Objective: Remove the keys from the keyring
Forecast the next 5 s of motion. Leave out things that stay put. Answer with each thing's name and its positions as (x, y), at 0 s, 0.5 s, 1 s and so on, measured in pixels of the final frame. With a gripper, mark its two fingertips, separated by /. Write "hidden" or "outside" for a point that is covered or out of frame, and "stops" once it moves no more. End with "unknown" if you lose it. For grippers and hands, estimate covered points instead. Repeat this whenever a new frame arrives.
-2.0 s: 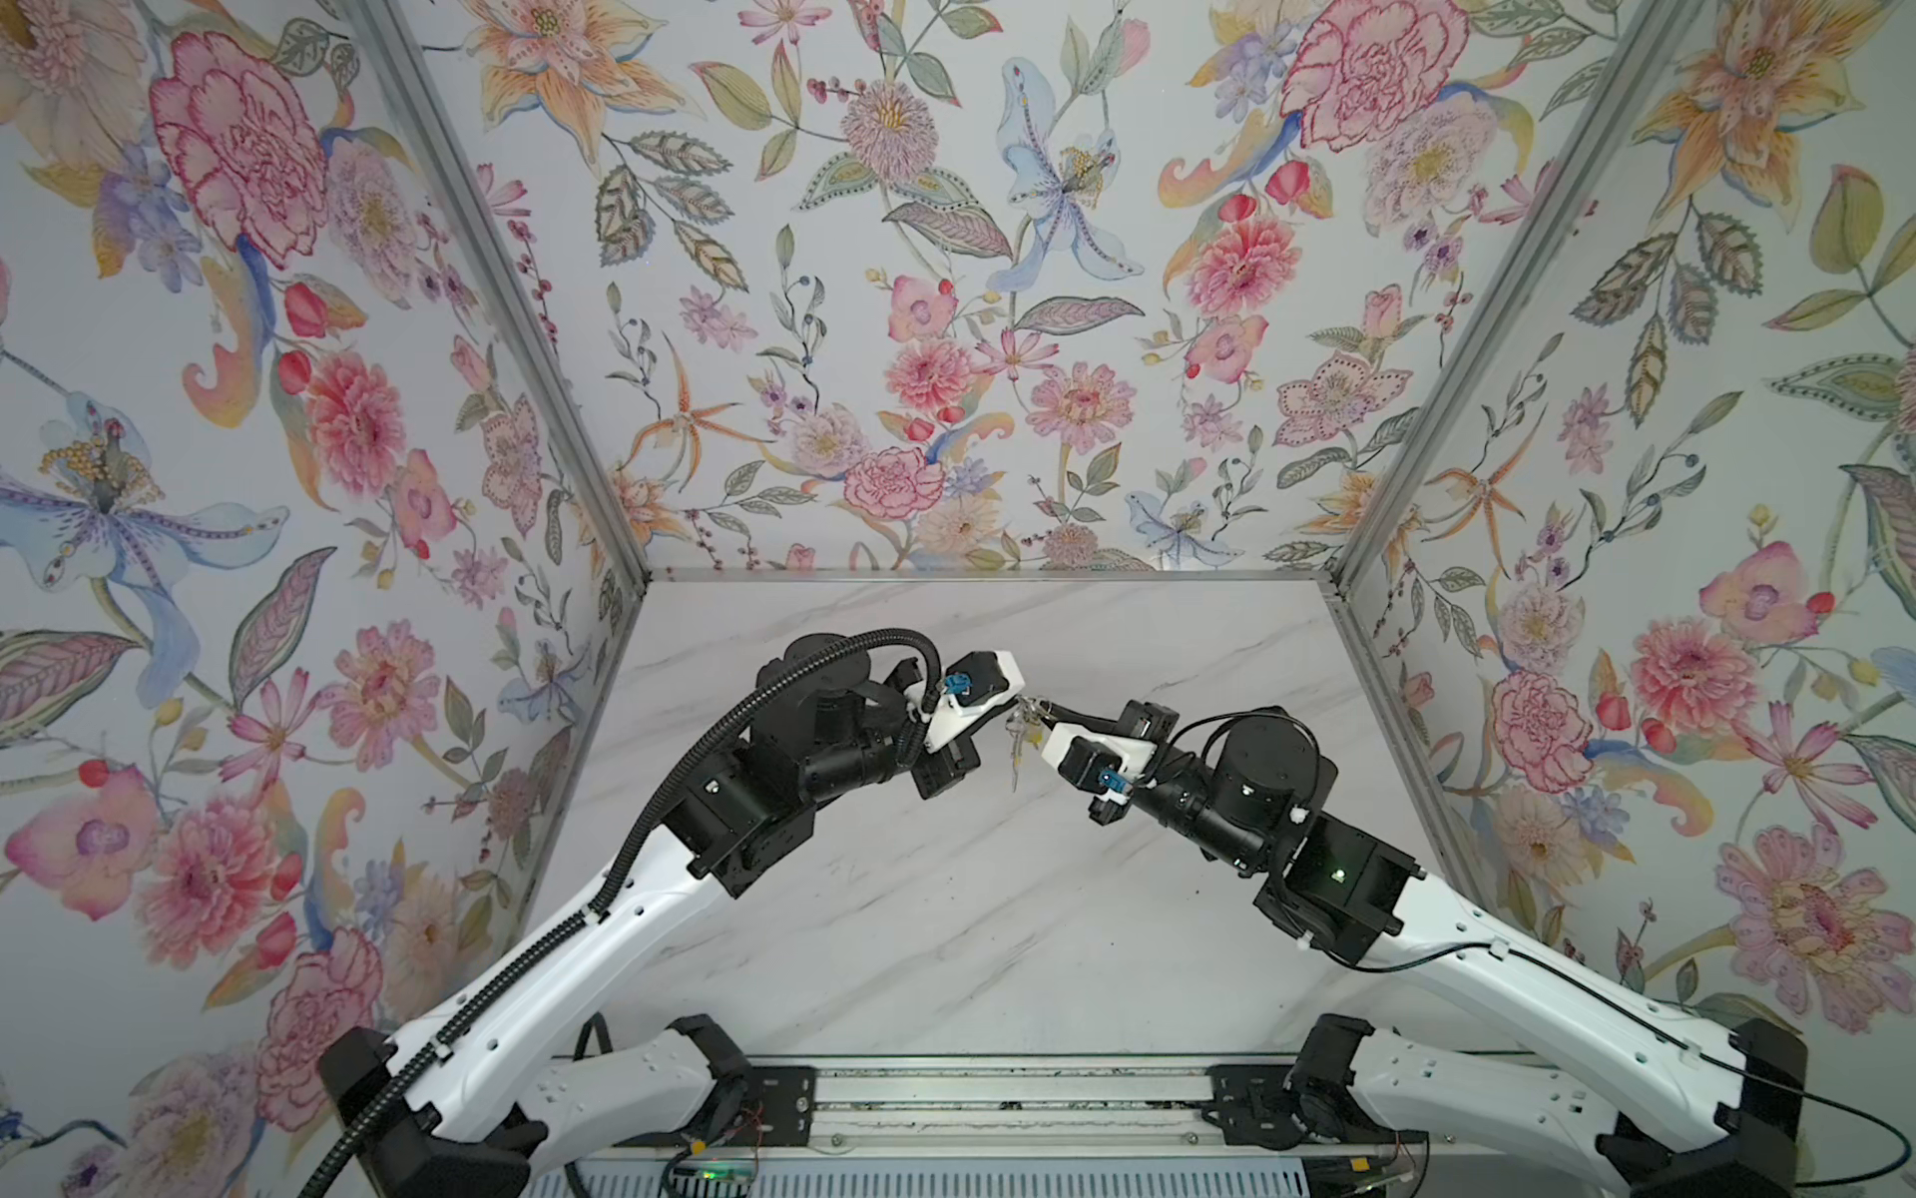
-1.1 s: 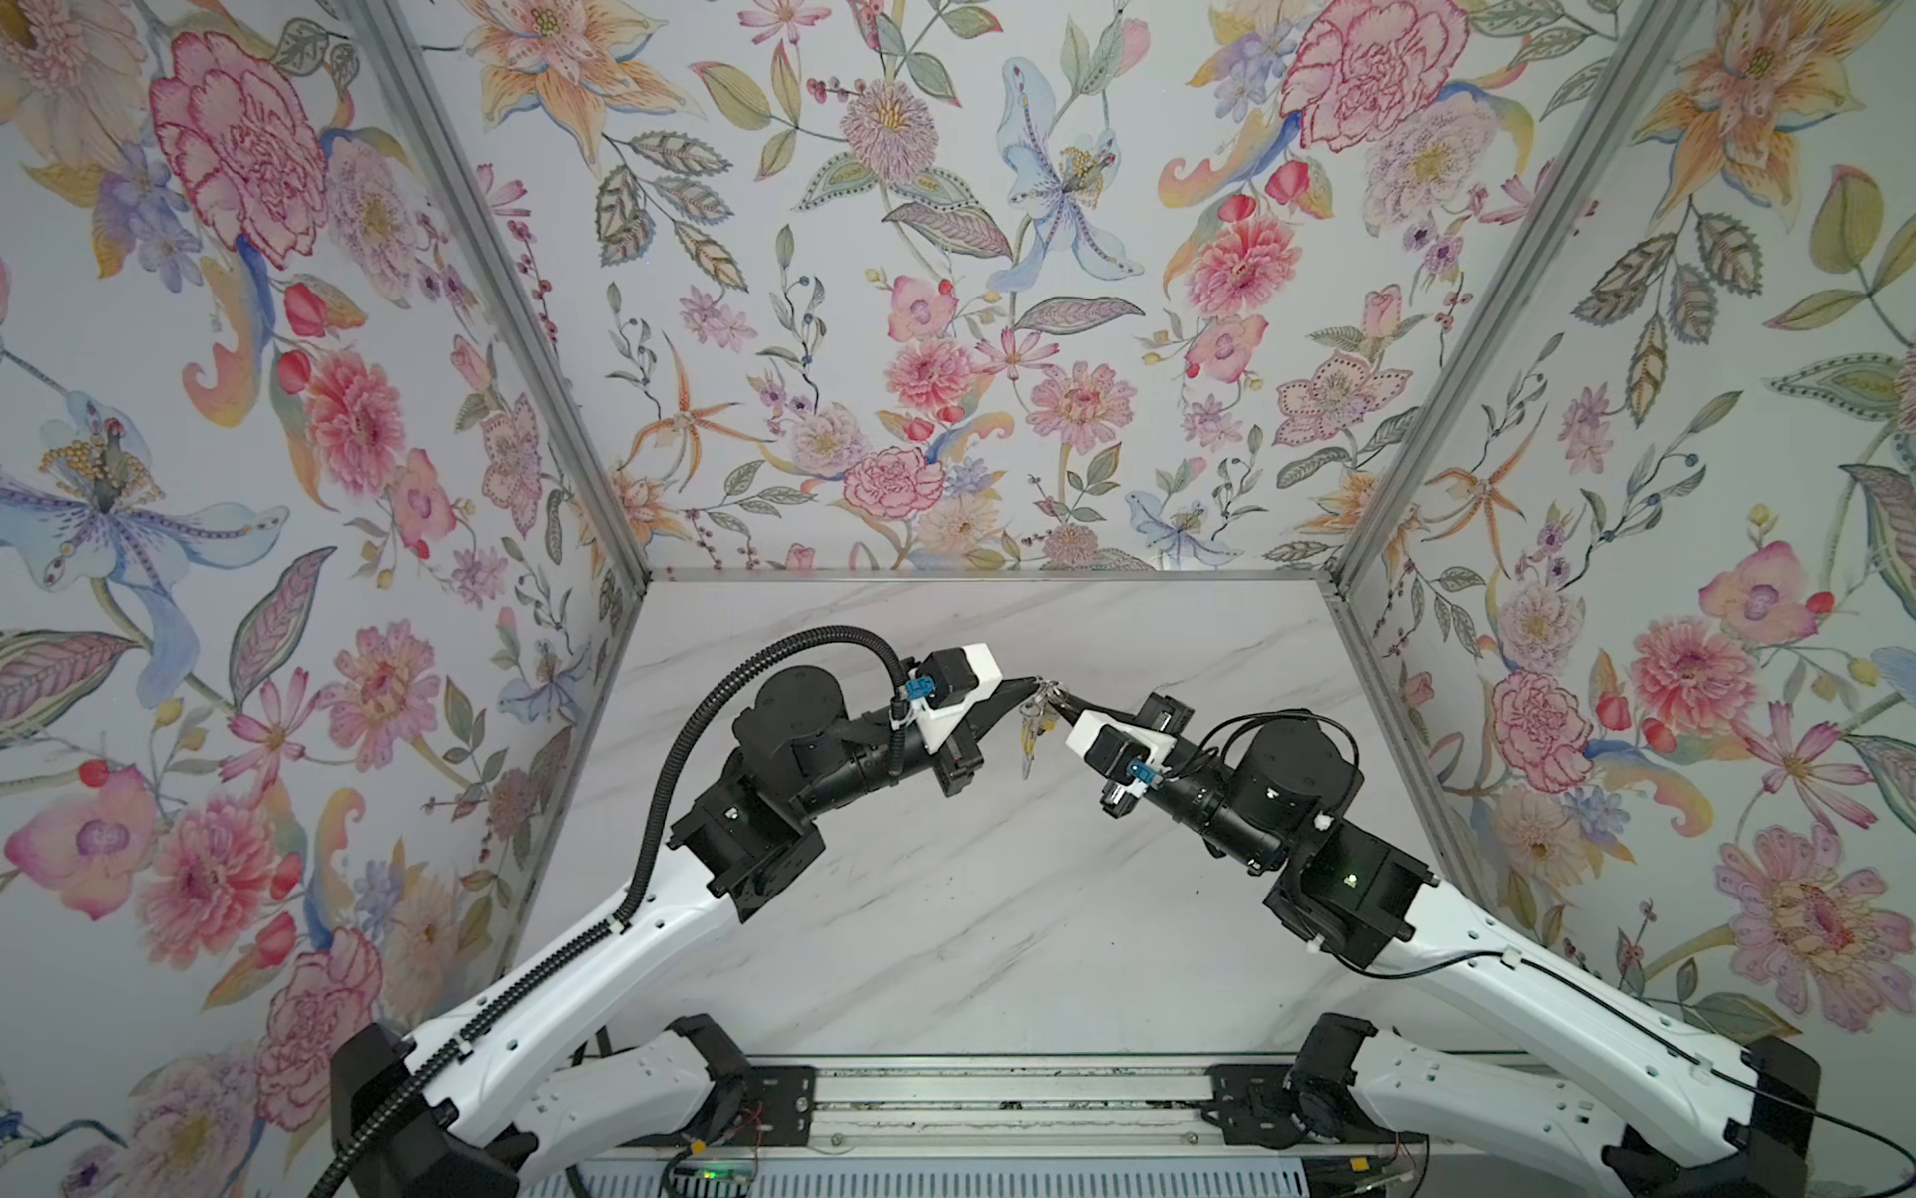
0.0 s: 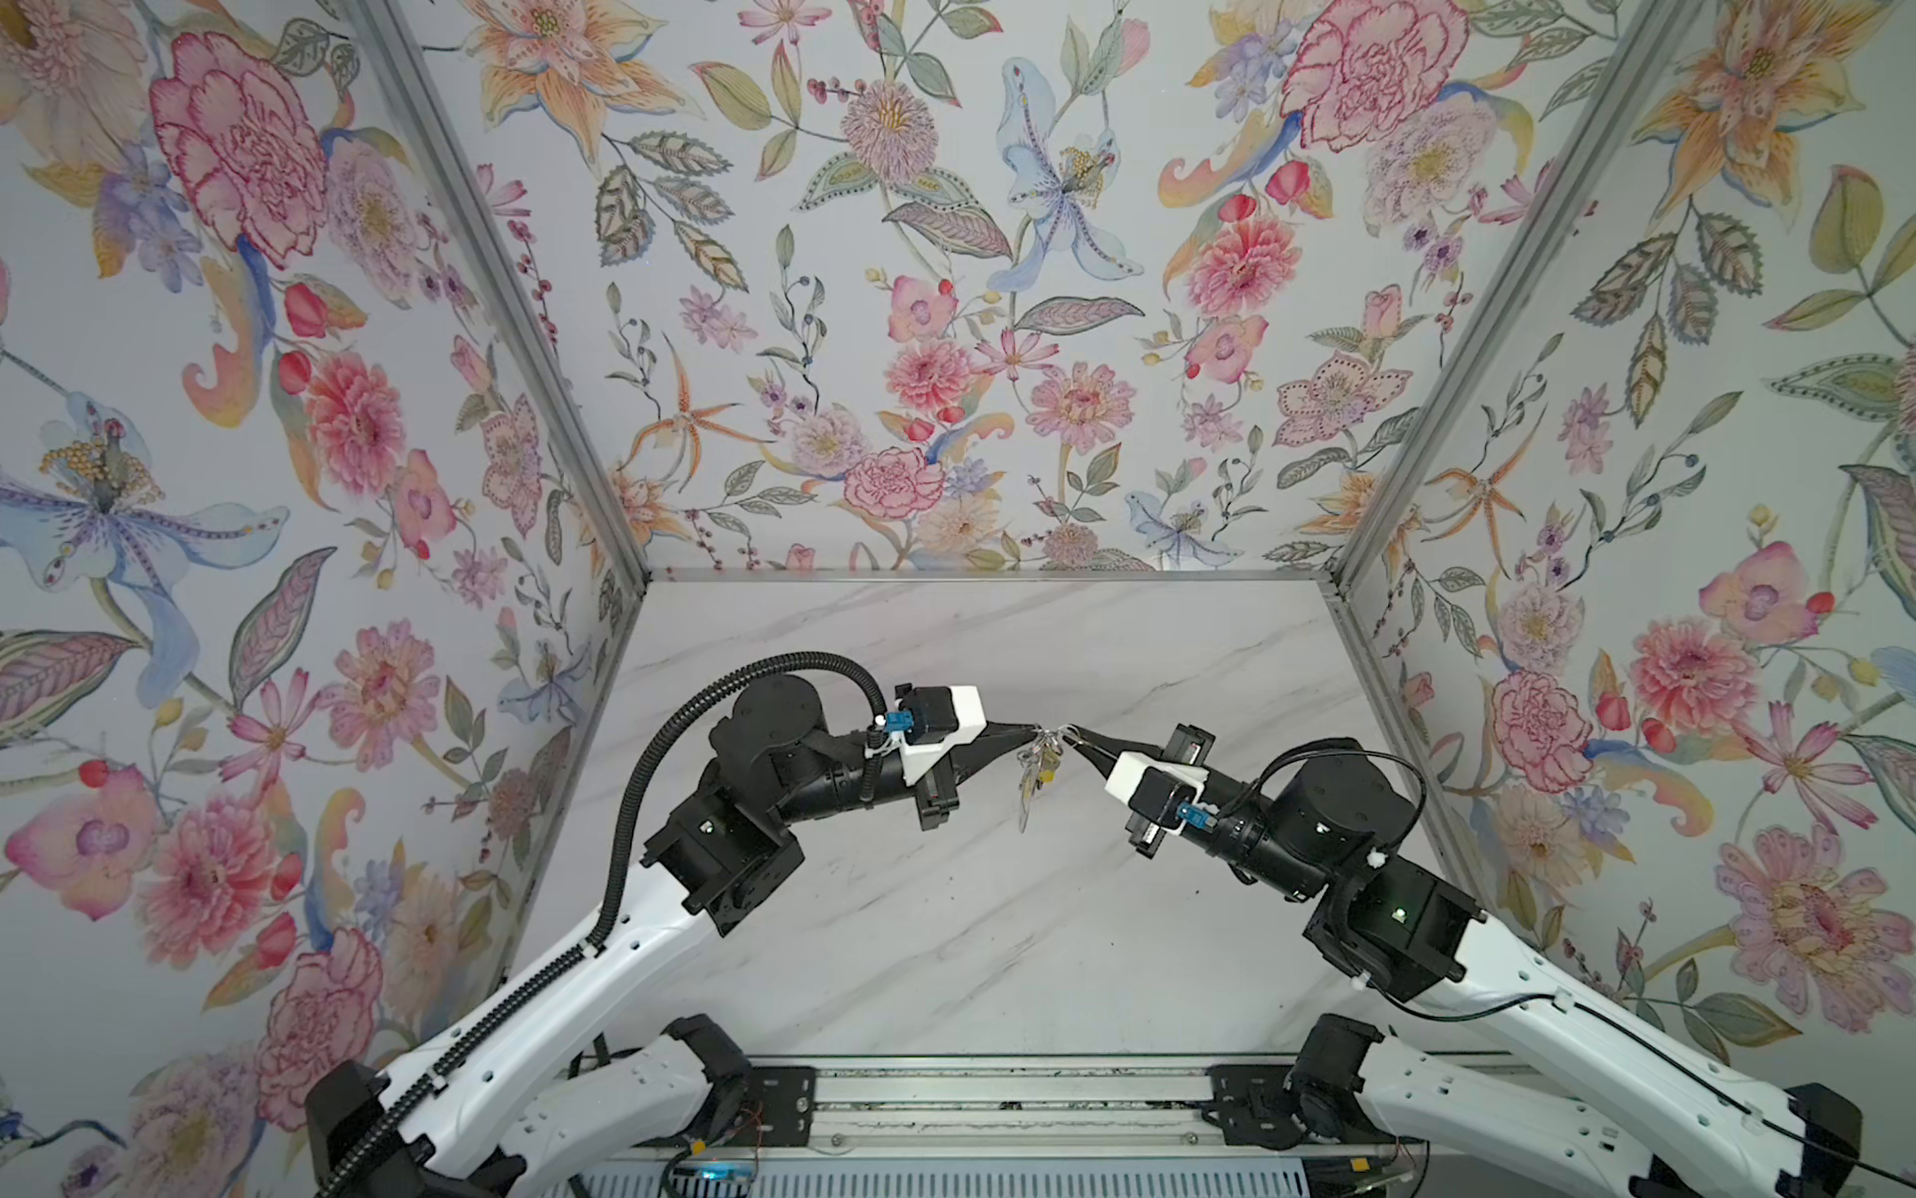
metal keyring holder with keys: (1036, 776) (1021, 803) (1018, 798) (1013, 787) (1004, 788) (990, 780) (967, 752) (981, 813) (994, 807) (1006, 801) (1031, 793)
yellow-tagged key: (1030, 782) (1012, 803) (1022, 795) (1019, 779) (1007, 788) (990, 776) (976, 717) (1036, 860) (1037, 830) (1039, 800) (1043, 780)
robot's left gripper: (1030, 729)/(1030, 729) (1020, 757)/(1020, 757) (1011, 766)/(1011, 767) (1001, 755)/(1001, 755) (1000, 746)/(1000, 746) (994, 745)/(994, 746) (985, 710)/(985, 710) (987, 717)/(990, 730) (989, 727)/(997, 761) (1006, 736)/(1012, 759) (1018, 748)/(1021, 759)
robot's right gripper: (1068, 734)/(1069, 732) (1061, 753)/(1062, 752) (1053, 764)/(1053, 763) (1034, 753)/(1034, 752) (1022, 738)/(1022, 737) (1013, 732)/(1013, 731) (1016, 740)/(1016, 739) stops

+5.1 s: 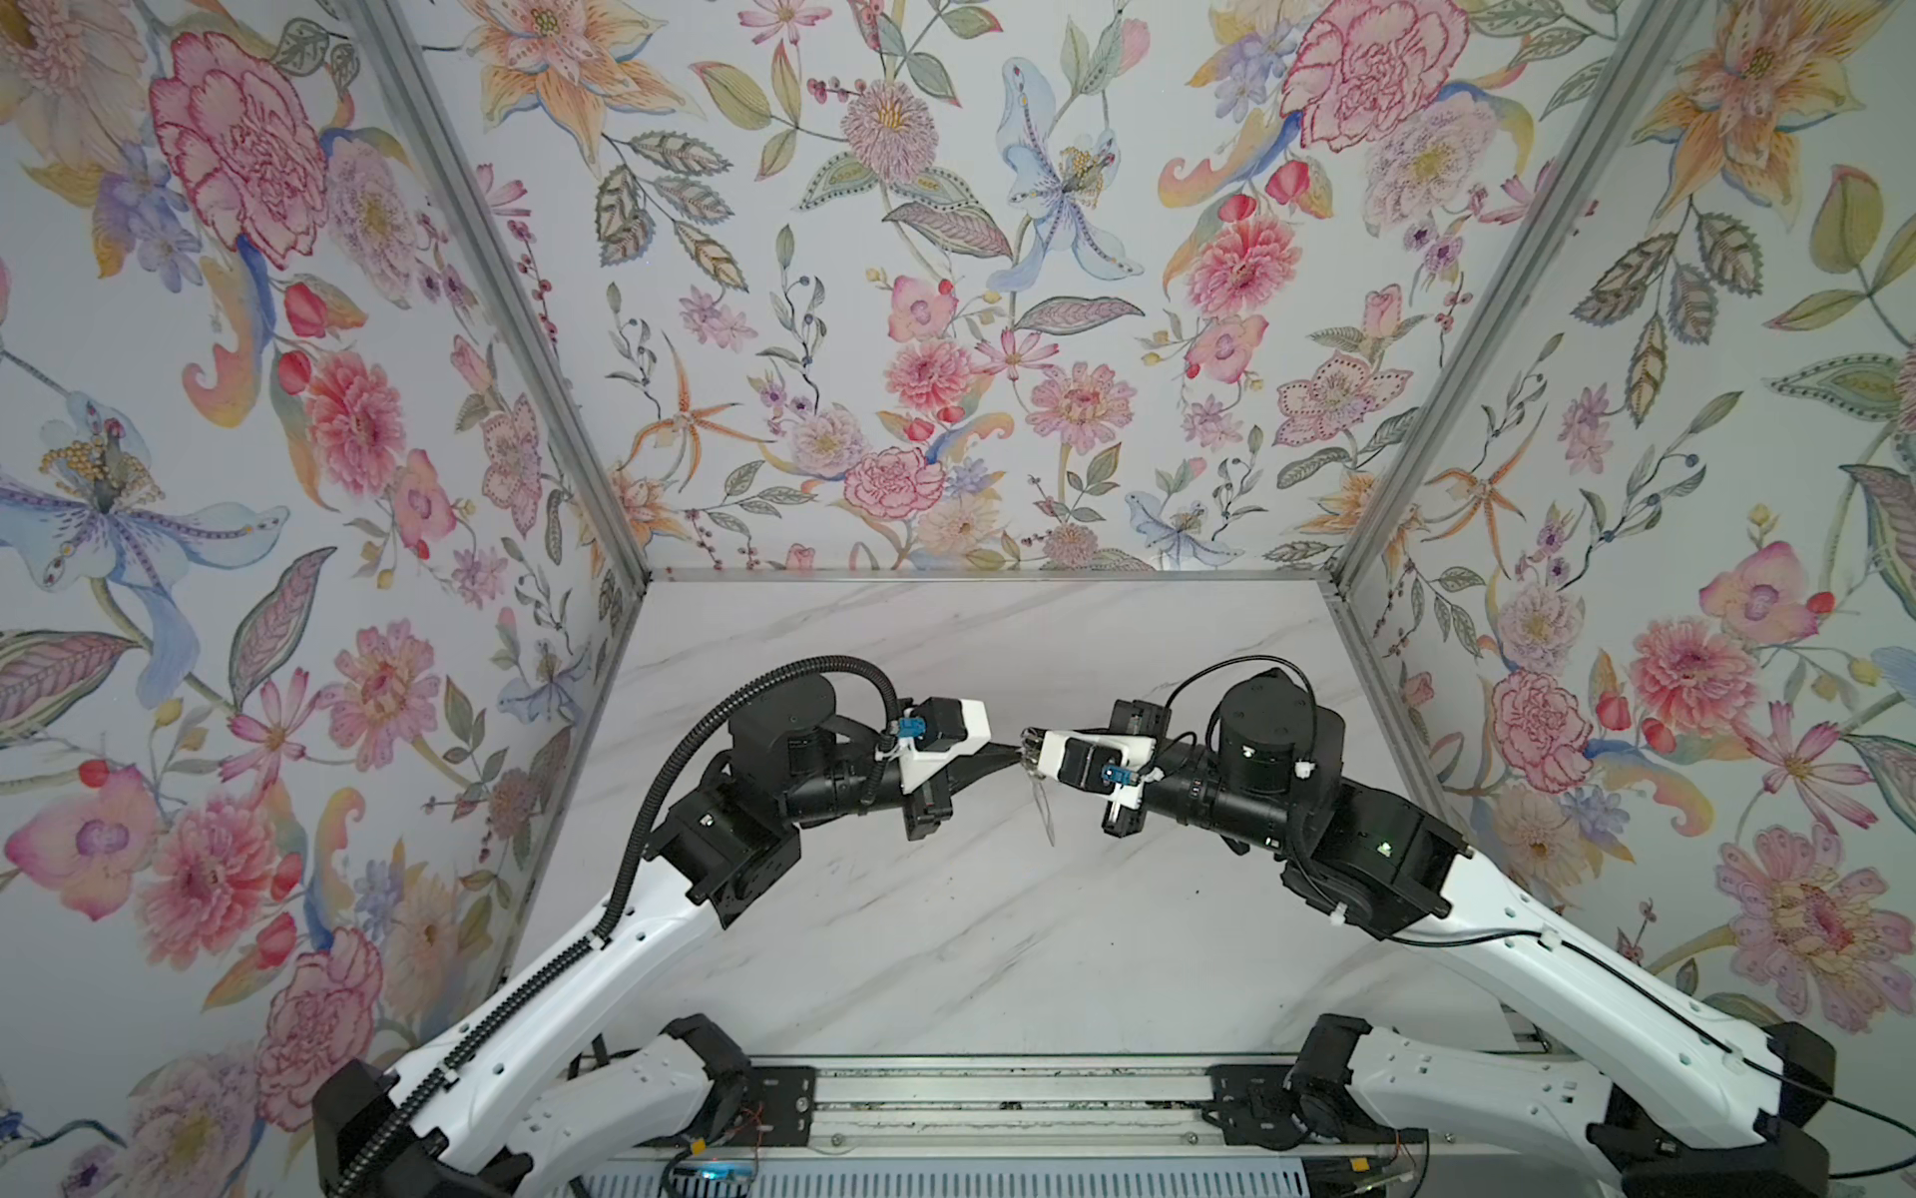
yellow-tagged key: (1045, 776) (1018, 787) (1008, 793) (1010, 808) (1015, 811) (1029, 802) (1043, 792) (1007, 836) (1022, 812) (1012, 795) (983, 822)
robot's left gripper: (1020, 754)/(1020, 754) (1016, 755)/(1016, 756) (1008, 743)/(1008, 744) (1009, 740)/(1010, 748) (969, 714)/(986, 762) (1009, 734)/(1023, 771) (1022, 735)/(1031, 764) (1030, 756)/(1033, 763) (1029, 752)/(1029, 752) (1009, 750)/(1009, 751) (1001, 759)/(1001, 759)

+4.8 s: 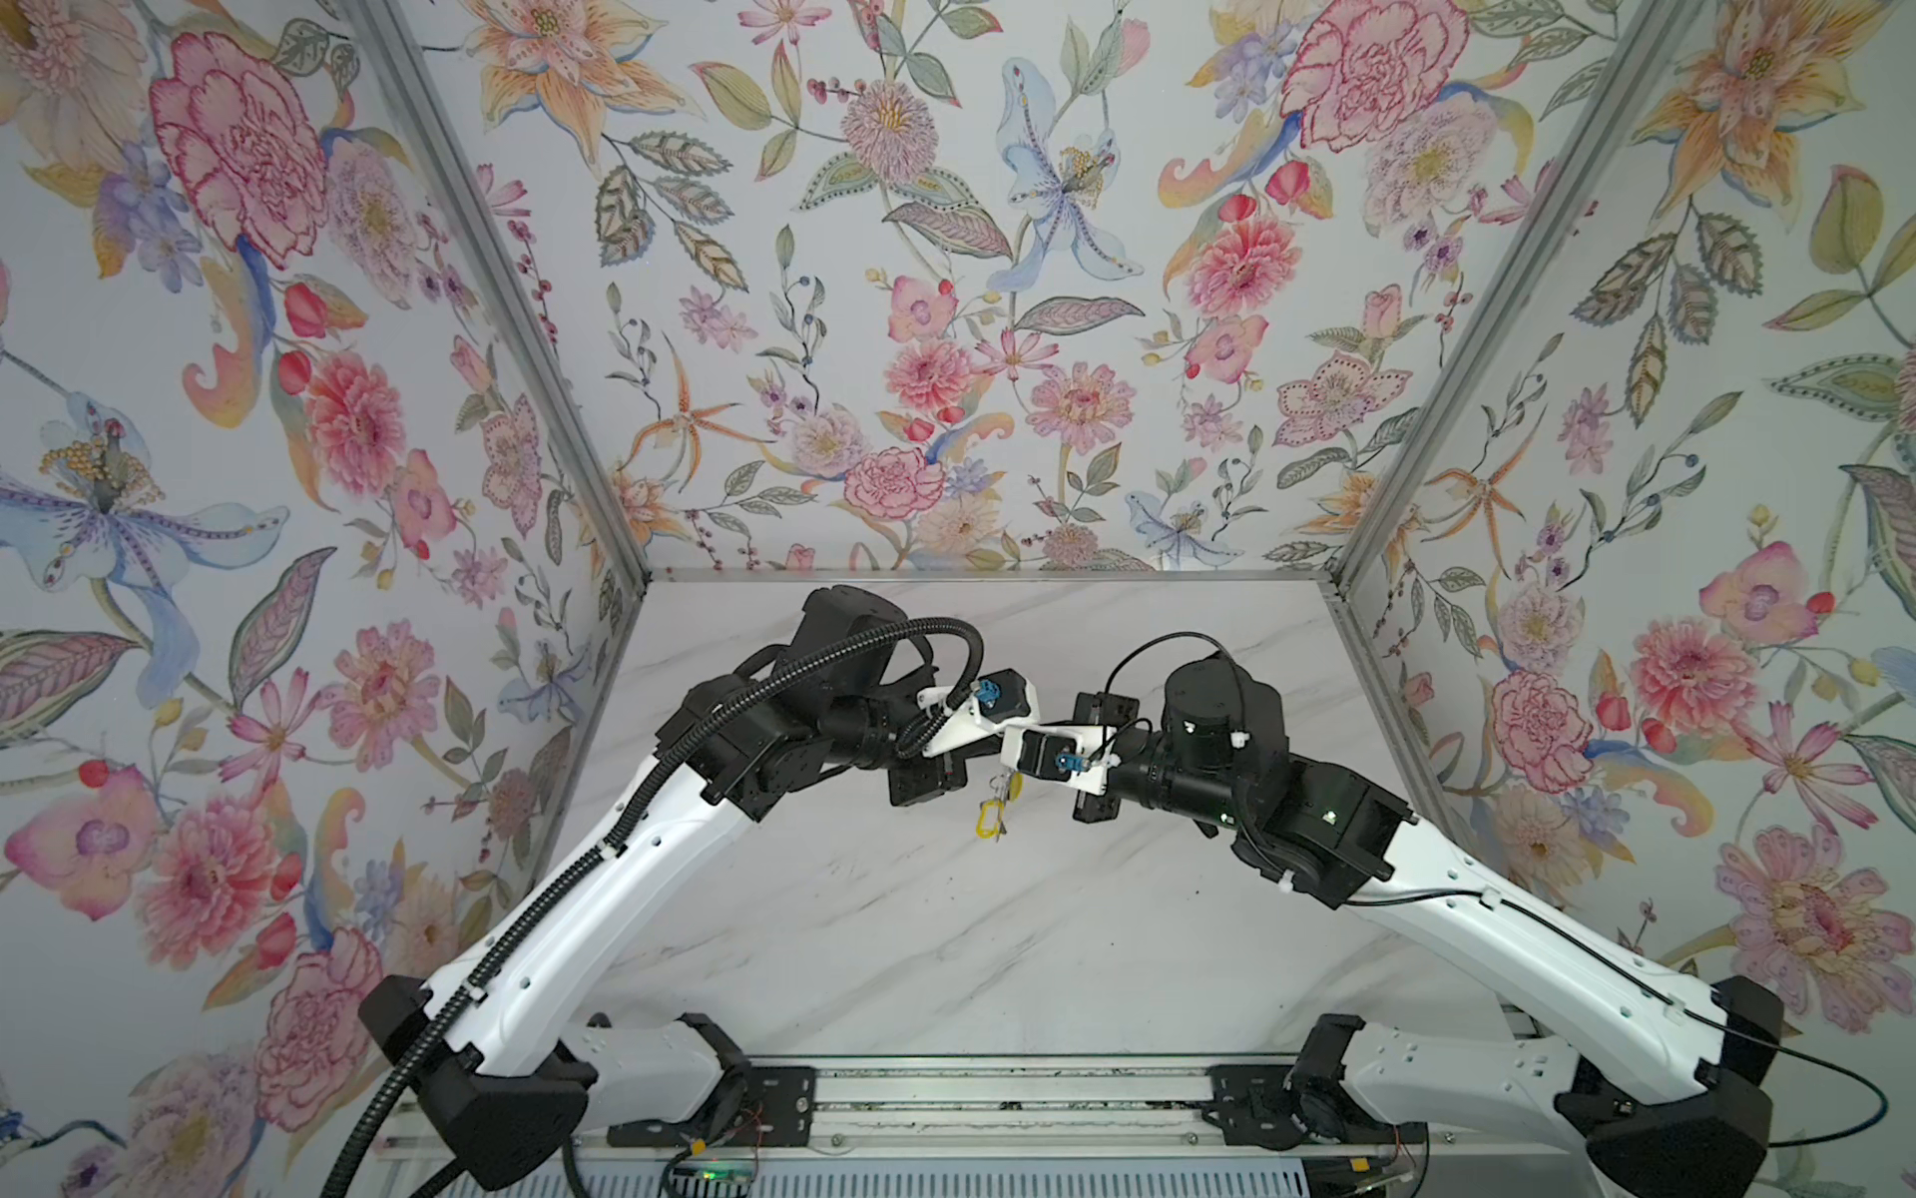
metal keyring holder with keys: (1003, 785) (1008, 798) (1019, 801) (1037, 790) (1049, 785) (1045, 782) (1022, 772) (1010, 771) (998, 770) (995, 772) (1013, 775)
yellow-tagged key: (991, 815) (974, 831) (978, 830) (1013, 802) (1028, 791) (1020, 798) (1048, 782) (1034, 784) stops
robot's left gripper: (1004, 749)/(1004, 749) (1001, 744)/(1005, 765) (968, 700)/(987, 748) (1003, 709)/(1017, 743) (1032, 723)/(1040, 748) (1037, 731)/(1039, 738) (1032, 730)/(1032, 730) (1017, 722)/(1017, 722) (1009, 719)/(1009, 719) (1012, 716)/(1016, 732) (985, 678)/(1009, 730)
robot's right gripper: (1001, 737)/(1001, 736) (1004, 740)/(1004, 739) (1032, 735)/(1032, 734) (1043, 727)/(1044, 726) (1045, 724)/(1046, 723) (1044, 723)/(1044, 722) (1036, 720)/(1037, 719) (1020, 712)/(1020, 711) (1009, 709)/(1009, 707) (1023, 720)/(1023, 718) (1029, 723)/(1030, 721)

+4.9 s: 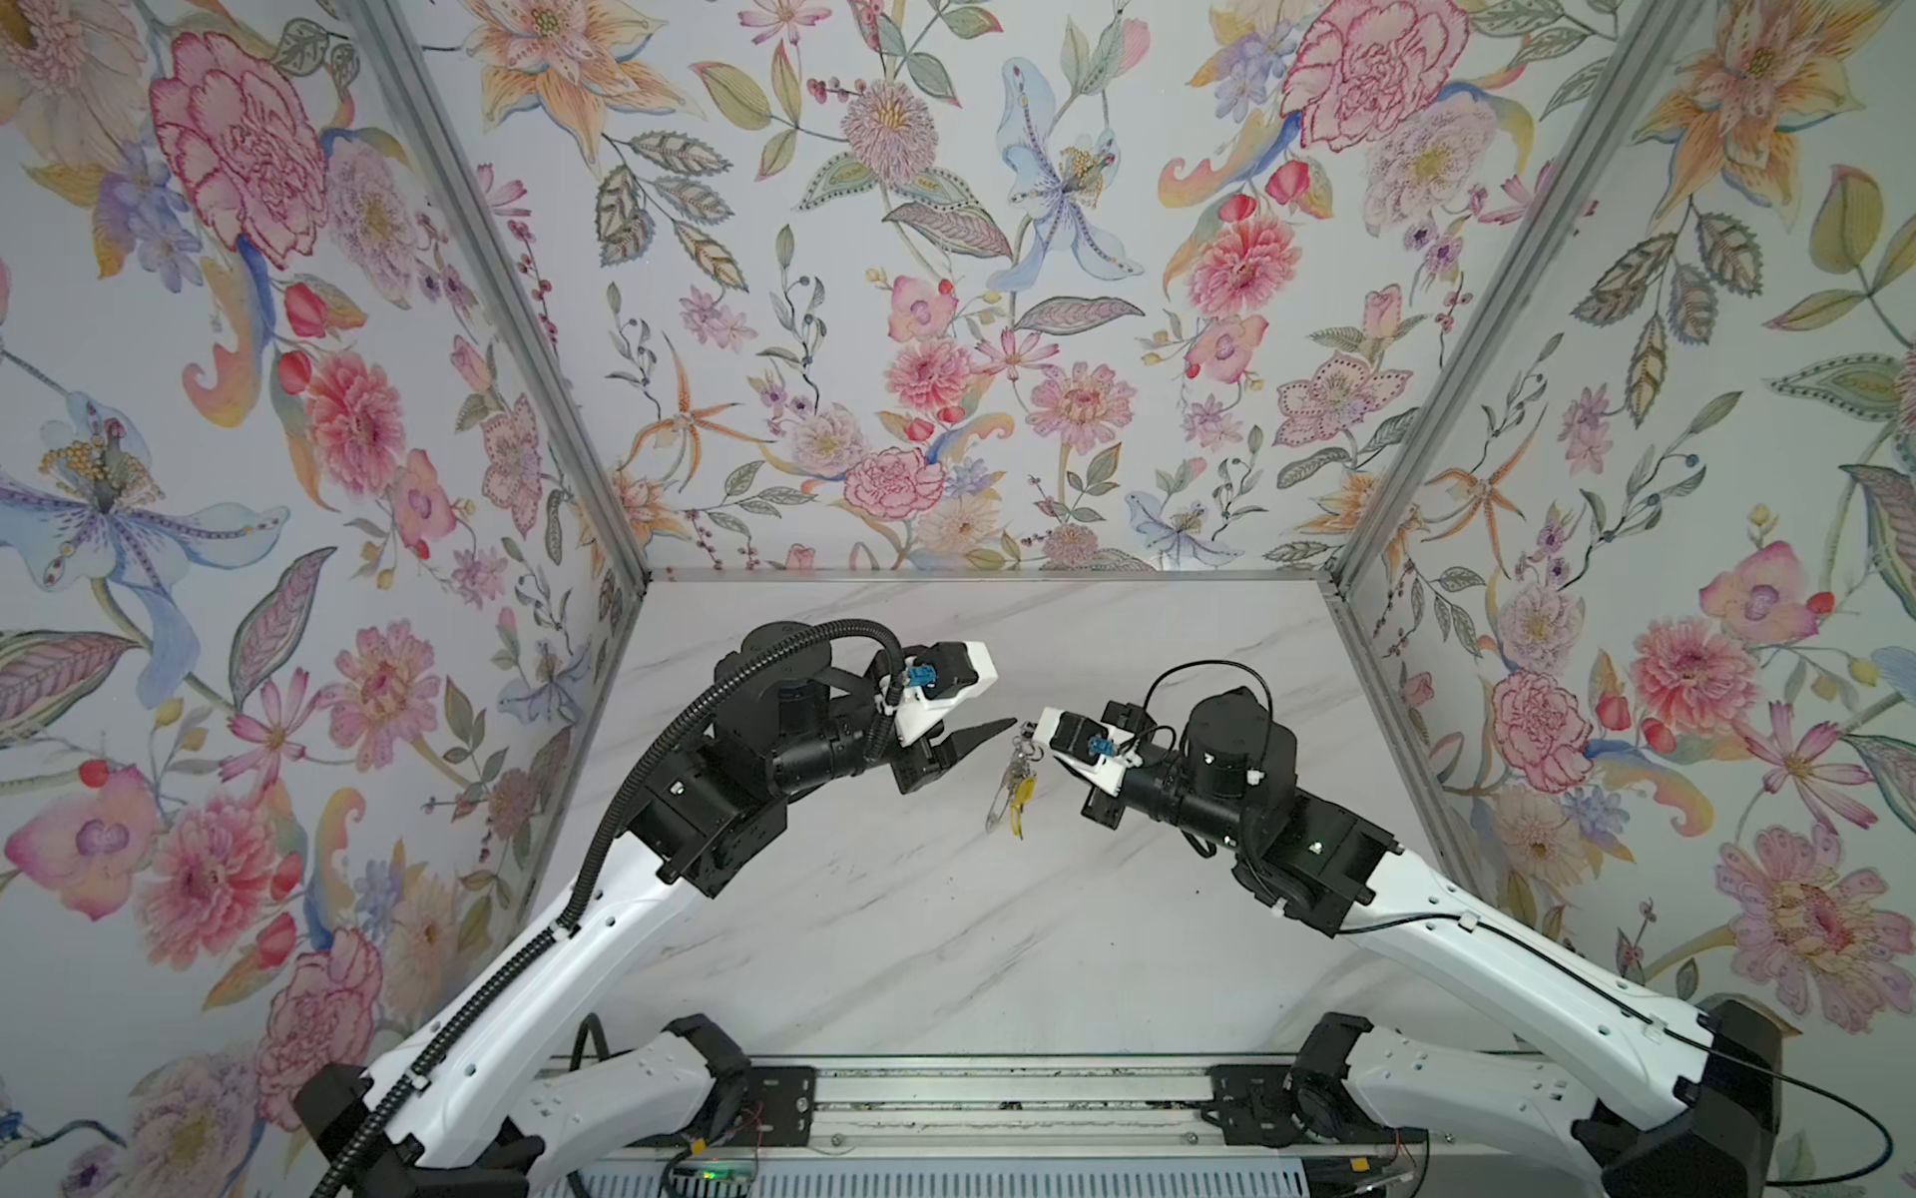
metal keyring holder with keys: (1012, 779) (1019, 759) (1011, 755) (1007, 774) (1020, 772) (1037, 763) (1054, 755) (1047, 745) (1060, 752) stops
yellow-tagged key: (1021, 797) (1043, 777) (1053, 785) (1027, 797) (1035, 788) (1054, 773) (1072, 758) (1064, 753) (1071, 758) (1068, 762) (1044, 774)
robot's left gripper: (990, 668)/(1011, 719) (988, 706)/(1019, 758) (916, 647)/(957, 696) (963, 690)/(991, 734) (993, 711)/(1020, 757) (1008, 685)/(1028, 716) (1036, 681)/(1045, 697) (1055, 687)/(1059, 696) stops
robot's right gripper: (1026, 733)/(1027, 732) (1031, 718)/(1031, 717) (1038, 726)/(1038, 725) (1033, 736)/(1033, 735) (1043, 705)/(1044, 704) (1050, 694)/(1050, 693) stops

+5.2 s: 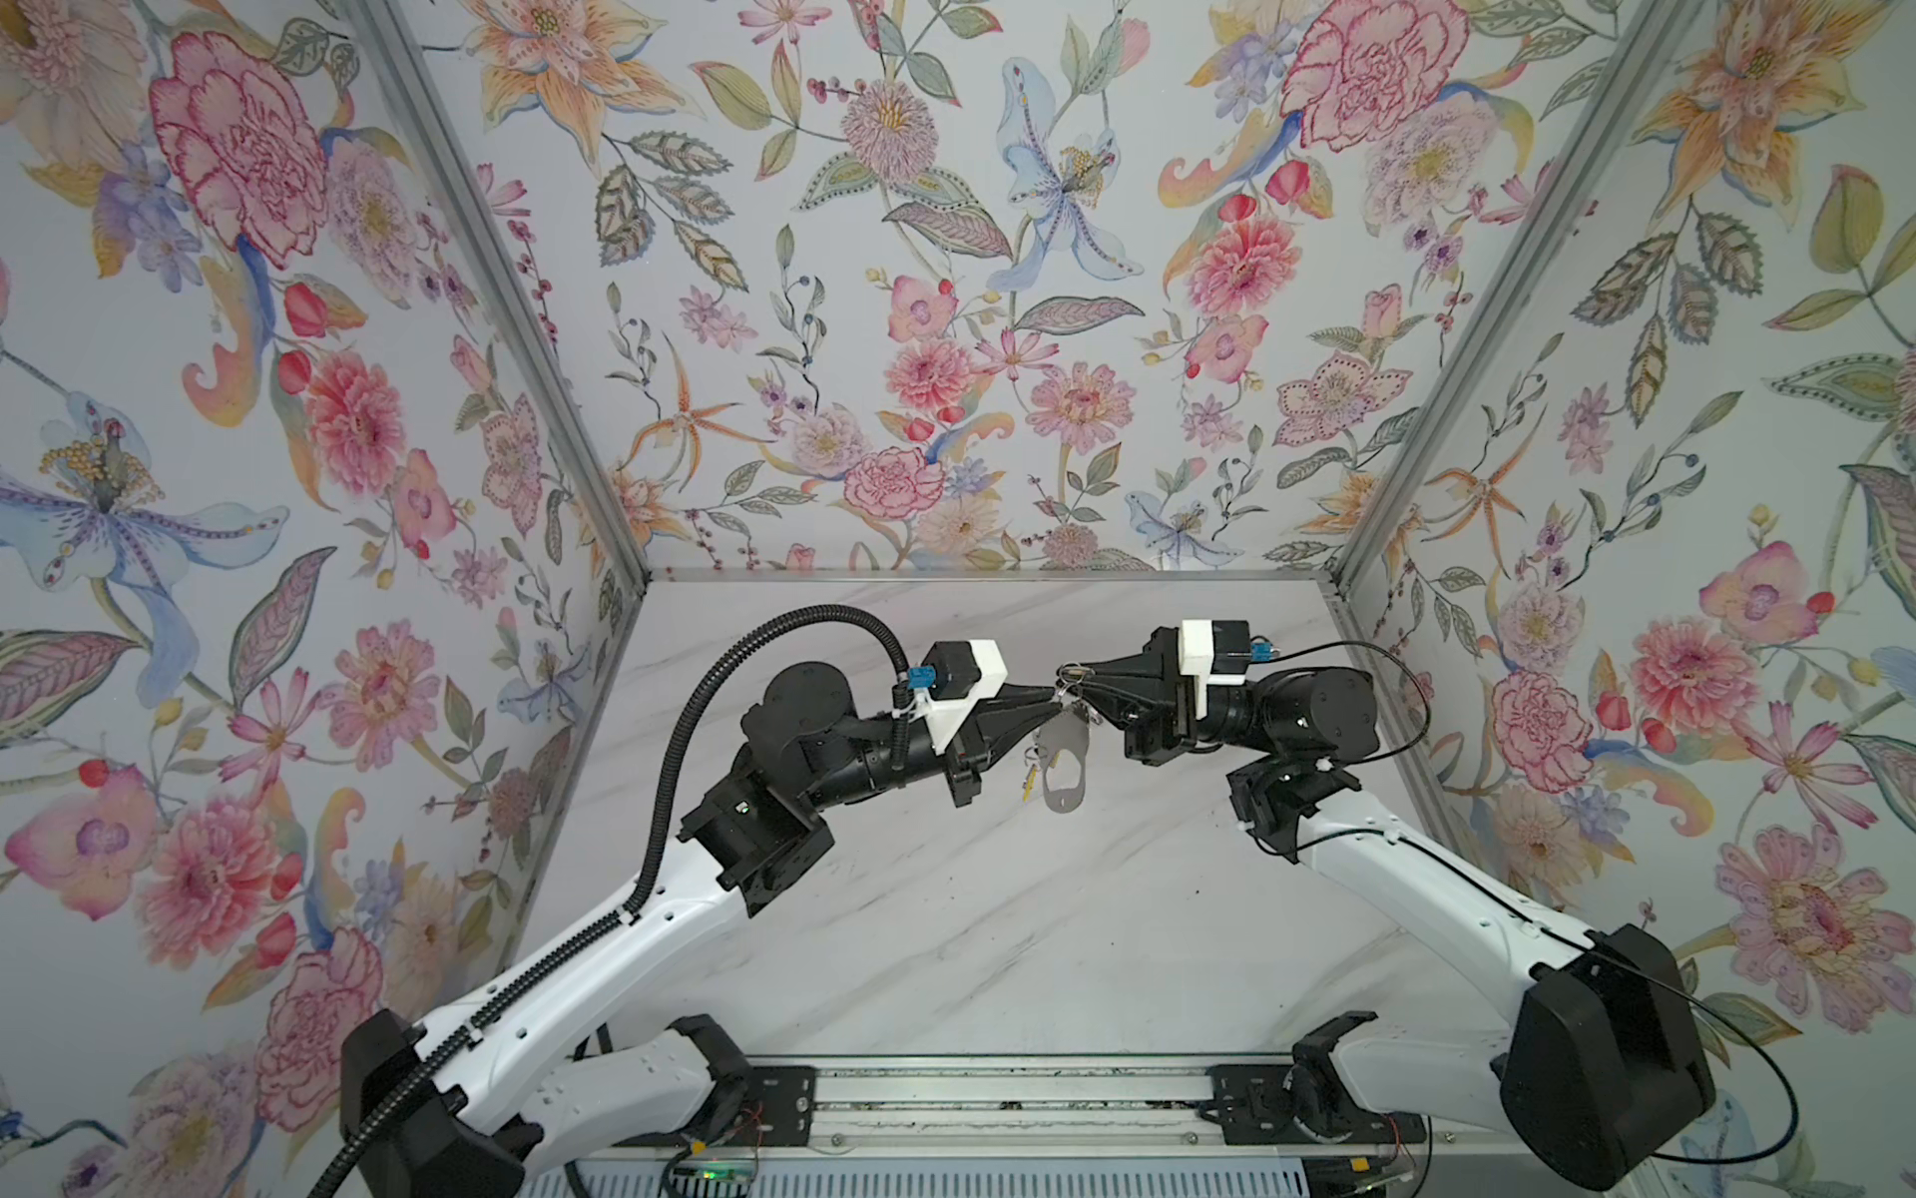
metal keyring holder with keys: (1063, 758) (1058, 753) (1057, 749) (1051, 748) (1051, 746) (1037, 743) (1026, 743) (1027, 756) (1024, 762) (1026, 764) (1038, 770)
yellow-tagged key: (1033, 779) (1068, 759) (1071, 749) (1060, 761) (1052, 761) (1034, 763) (1038, 754) (1051, 770) hidden hidden hidden
robot's left gripper: (1055, 696)/(1061, 708) (1046, 702)/(1053, 719) (1053, 695)/(1063, 718) (1062, 701)/(1063, 705) (1059, 704)/(1059, 704) (1049, 706)/(1049, 706) (1036, 722)/(1036, 722) (1025, 733)/(1025, 733) stops
robot's right gripper: (1059, 683)/(1059, 681) (1060, 683)/(1060, 682) (1061, 686)/(1061, 685) (1060, 688)/(1060, 686) (1057, 687)/(1058, 686) (1046, 690)/(1047, 689) (1056, 722)/(1056, 720) (1049, 740)/(1049, 738) (1047, 735)/(1047, 734) (1044, 732)/(1045, 731) (1064, 755)/(1064, 754)

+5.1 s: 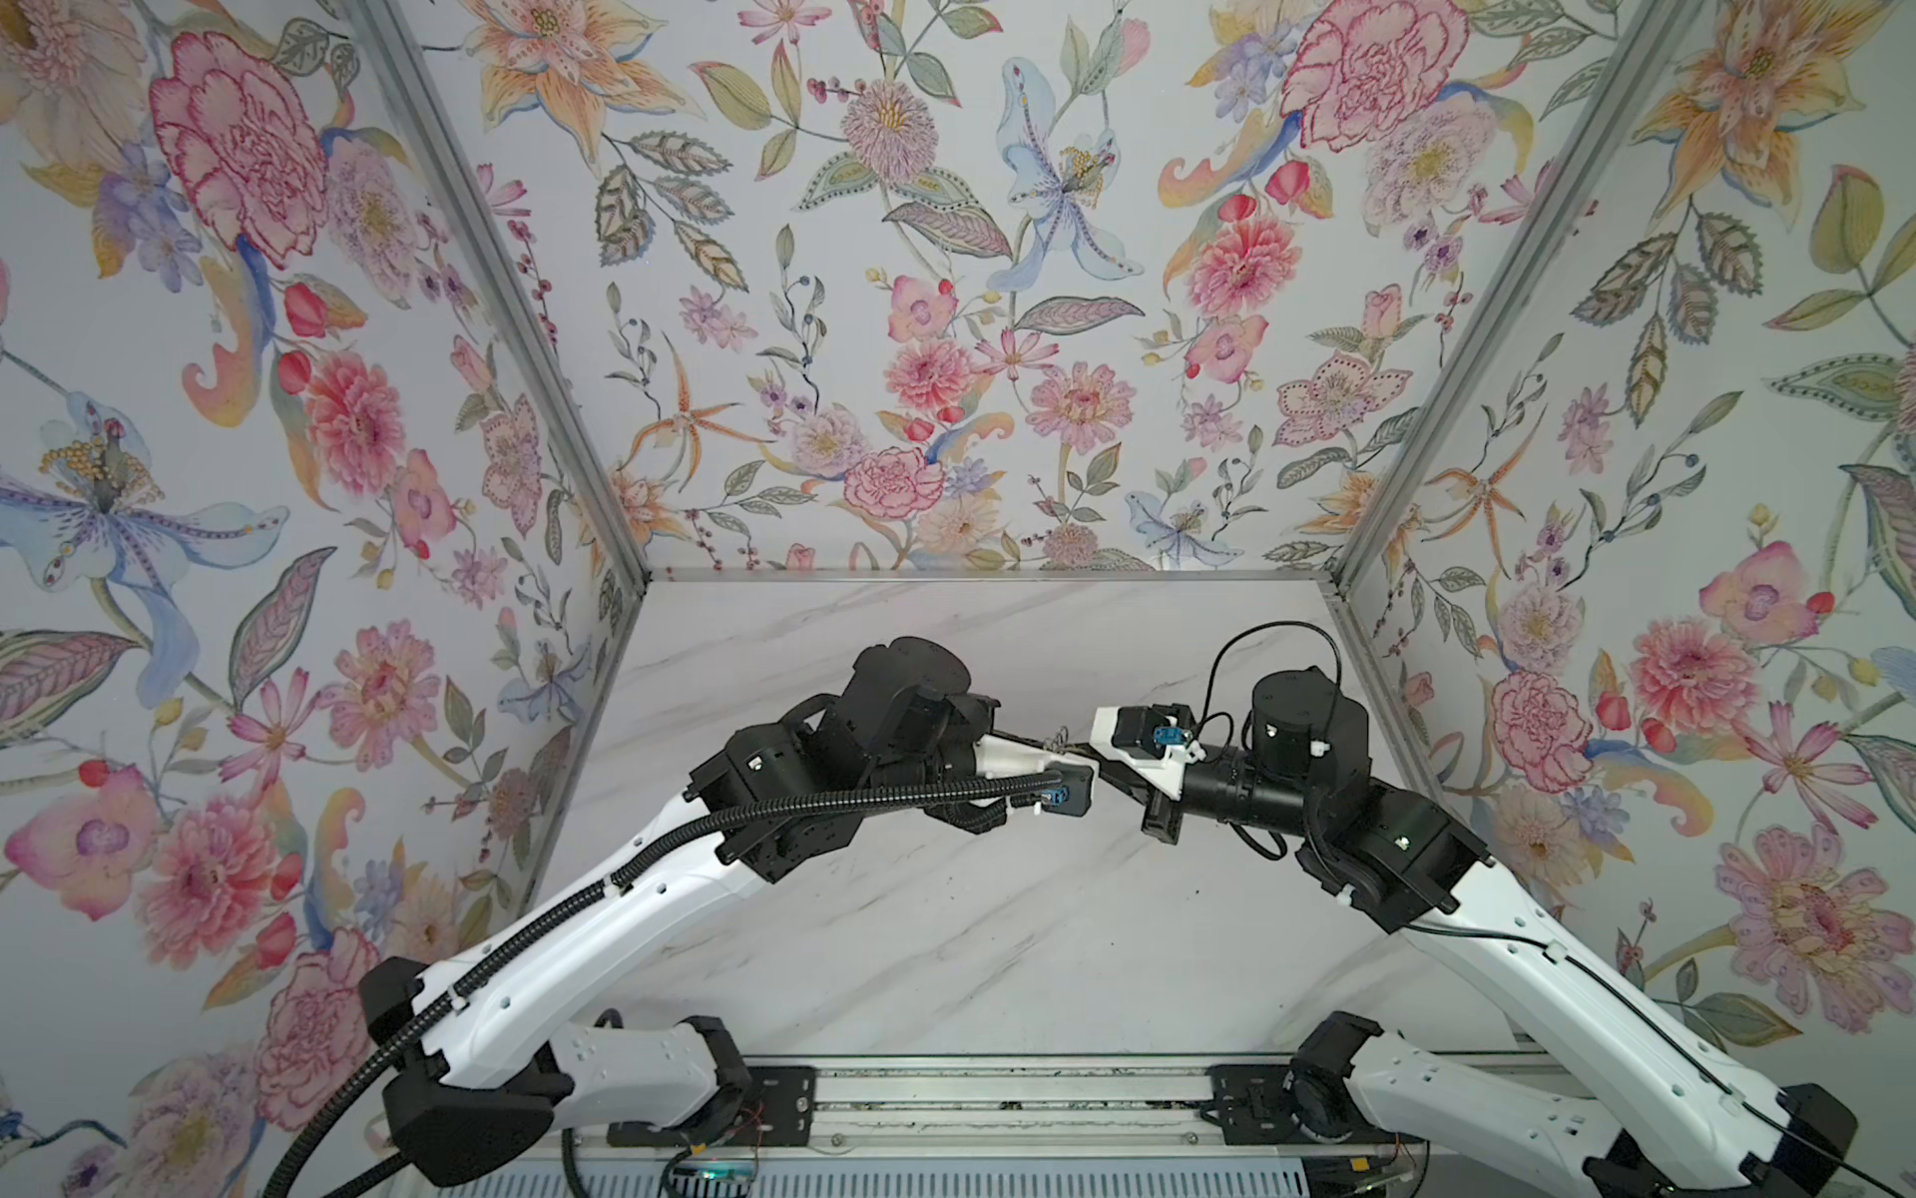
metal keyring holder with keys: (1042, 773) (1049, 776) (1054, 779) hidden (1007, 792) (944, 820) stops
yellow-tagged key: hidden hidden (1075, 776) hidden hidden hidden hidden (979, 821) (979, 821) (1002, 818) (1096, 806)
robot's left gripper: (1039, 747)/(1039, 747) (1049, 756)/(1049, 756) (1062, 764)/(1062, 764) (1068, 778)/(1068, 778) (1093, 797)/(1093, 798) (1087, 789)/(1087, 789) (967, 715)/(990, 764) (899, 729)/(954, 770) (878, 741)/(940, 772) (842, 778)/(906, 796) (815, 802)/(879, 810)
robot's right gripper: (1064, 758)/(1064, 757) (1078, 766)/(1078, 765) (1081, 779)/(1081, 778) (1082, 792)/(1082, 791) (1096, 786)/(1096, 786) (1107, 748)/(1107, 747) (1117, 740)/(1118, 739) (1089, 785)/(1091, 784) (1069, 789)/(1099, 778) (972, 807)/(1004, 788) (937, 806)/(961, 787)

